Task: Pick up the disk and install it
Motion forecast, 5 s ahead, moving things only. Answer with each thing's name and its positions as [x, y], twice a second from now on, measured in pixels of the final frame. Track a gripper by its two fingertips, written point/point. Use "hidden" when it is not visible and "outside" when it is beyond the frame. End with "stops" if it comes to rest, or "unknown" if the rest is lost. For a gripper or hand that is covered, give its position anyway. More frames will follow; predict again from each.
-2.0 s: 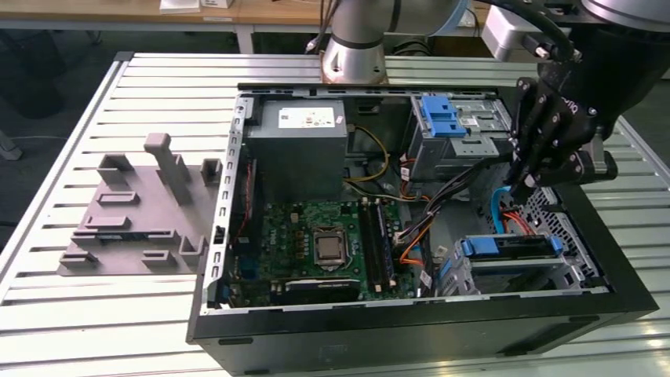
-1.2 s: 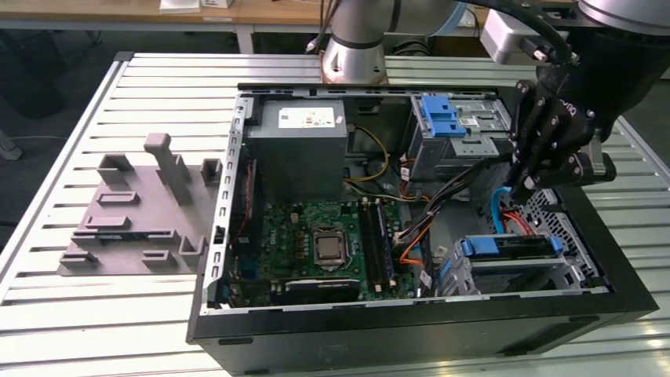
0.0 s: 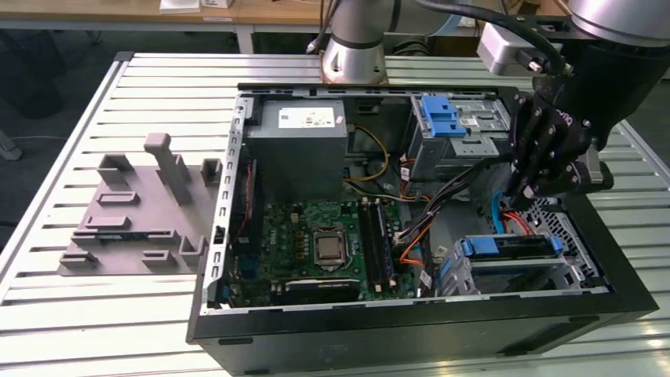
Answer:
black robot gripper: [511, 205]/[517, 208] [508, 207]/[515, 210] [507, 209]/[513, 212] [507, 212]/[513, 215] [506, 215]/[512, 218] [504, 218]/[510, 221] [504, 224]/[510, 227] [505, 227]/[511, 230] [506, 227]/[512, 230] [506, 234]/[512, 236] [506, 238]/[512, 240]

